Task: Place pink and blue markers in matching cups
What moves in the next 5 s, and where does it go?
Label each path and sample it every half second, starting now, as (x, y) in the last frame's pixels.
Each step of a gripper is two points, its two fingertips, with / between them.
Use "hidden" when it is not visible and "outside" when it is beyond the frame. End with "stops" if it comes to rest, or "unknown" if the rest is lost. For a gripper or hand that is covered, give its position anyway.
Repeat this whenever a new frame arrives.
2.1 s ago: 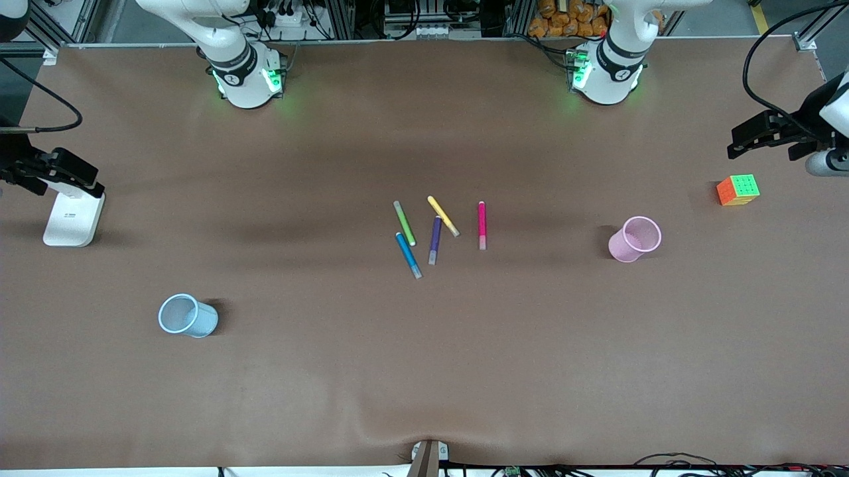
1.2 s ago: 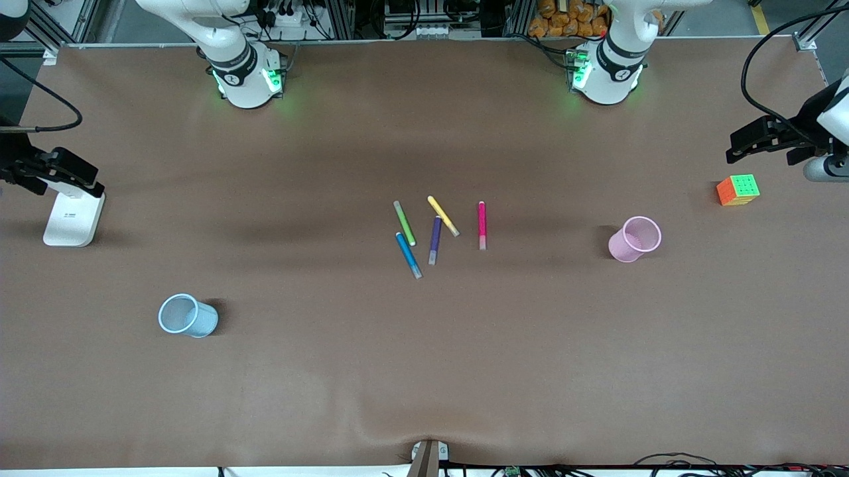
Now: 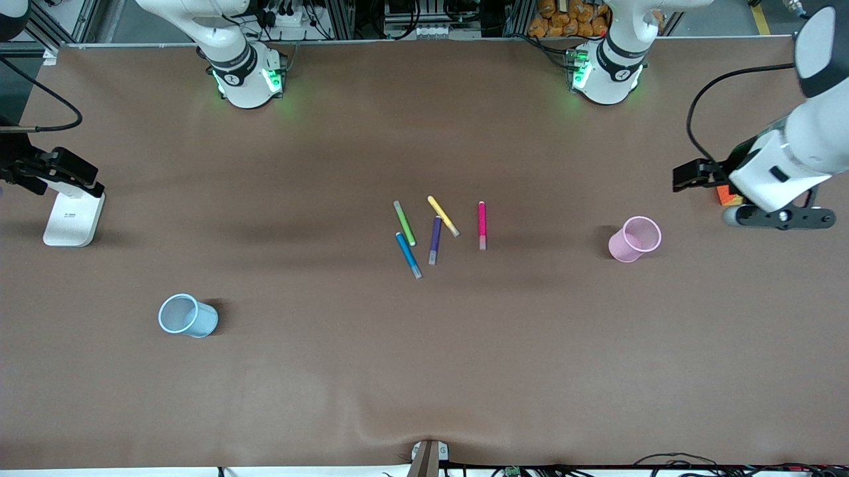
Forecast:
pink marker: (482, 225) (482, 225) (482, 225) (482, 225) (482, 225) (482, 225) (482, 225) (482, 225) (484, 228) (508, 234) (557, 245)
robot's left gripper: (679, 189)/(730, 190) (645, 208)/(695, 209) (593, 226)/(638, 224) (543, 233)/(584, 231) (503, 238)/(541, 235) (478, 244)/(512, 242) (472, 245)/(503, 243) (473, 244)/(494, 243) (480, 246)/(487, 246) (504, 256)/(510, 255) (563, 271)/(570, 270)
robot's right gripper: (48, 191)/(100, 193) (51, 191)/(103, 193) (102, 202)/(154, 198) (208, 214)/(256, 206) (287, 249)/(329, 237) (332, 276)/(368, 264) (371, 272)/(405, 261) (380, 273)/(413, 263) (385, 273)/(417, 262) (391, 274)/(413, 267) (397, 276)/(403, 274)

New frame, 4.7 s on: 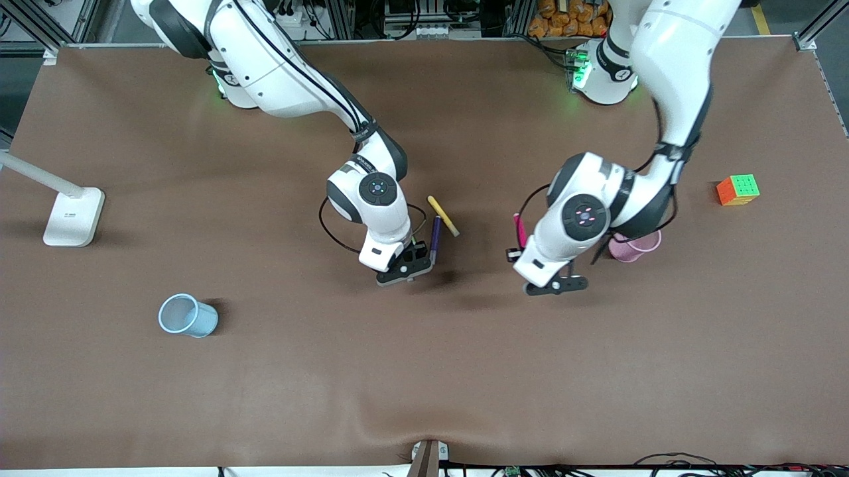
pink marker: (523, 237) (576, 249) (635, 245) hidden hidden hidden hidden hidden hidden hidden (630, 241)
robot's left gripper: (524, 261)/(531, 260) (581, 274)/(588, 273) (639, 275)/(647, 274) (673, 274)/(682, 273) (668, 272)/(676, 271) (653, 266)/(661, 264) (650, 263)/(658, 262) (651, 264)/(659, 262) (644, 263)/(660, 260) (634, 268)/(676, 259) (637, 275)/(681, 268)
robot's right gripper: (395, 275)/(410, 269) (388, 284)/(394, 282) (358, 301)/(364, 299) (300, 296)/(306, 292) (229, 296)/(234, 290) (186, 304)/(190, 297) (167, 304)/(172, 298) (175, 315)/(180, 309) (178, 317)/(182, 311) (172, 323)/(181, 311) (160, 328)/(174, 312)

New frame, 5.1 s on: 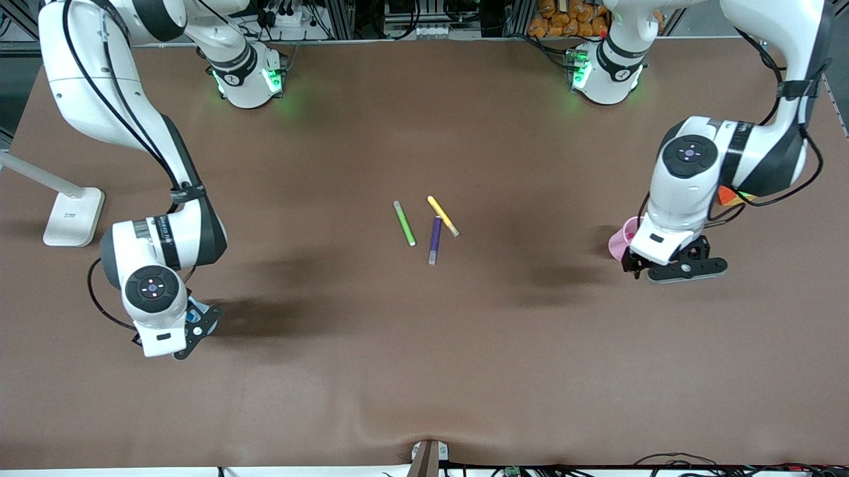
robot's left gripper: (641, 276)/(685, 270) (652, 270)/(700, 266) (664, 242)/(714, 237) (688, 222)/(740, 222) (695, 219)/(748, 219) (723, 199)/(777, 199) (735, 163)/(792, 162) (735, 145)/(791, 145) (737, 142)/(794, 142) stops
robot's right gripper: (156, 330)/(170, 313) (130, 322)/(150, 307) (109, 275)/(143, 264) (73, 234)/(127, 225) (45, 202)/(99, 197) (44, 188)/(98, 184) (36, 186)/(90, 183) (27, 179)/(80, 177) (14, 176)/(68, 176) stops

